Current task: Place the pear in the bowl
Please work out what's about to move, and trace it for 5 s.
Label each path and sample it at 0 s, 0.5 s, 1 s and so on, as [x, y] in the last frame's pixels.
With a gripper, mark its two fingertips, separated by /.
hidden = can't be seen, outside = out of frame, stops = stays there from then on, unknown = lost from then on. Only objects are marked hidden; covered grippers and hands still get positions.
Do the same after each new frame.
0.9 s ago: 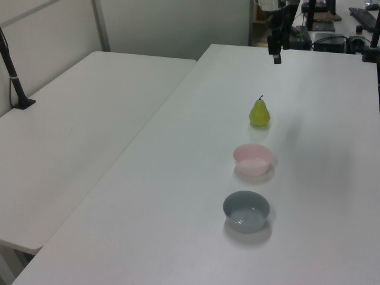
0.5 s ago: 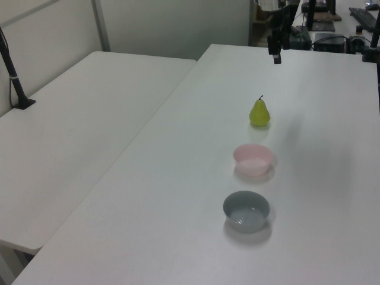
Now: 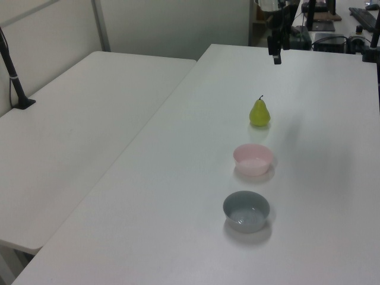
green pear: [259, 114] [259, 114] [259, 114] [259, 114] [259, 113] [259, 99] [256, 89] [249, 103] [247, 130] [249, 149] [253, 157]
gripper: [287, 51]/[278, 64] [281, 60]/[274, 74] [270, 87]/[264, 101] [264, 105]/[259, 119] [264, 109]/[260, 121] [263, 97]/[259, 108] [264, 78]/[259, 88] [252, 98]/[249, 111] [250, 122]/[249, 137] [252, 145]/[253, 160] [251, 144]/[252, 164]

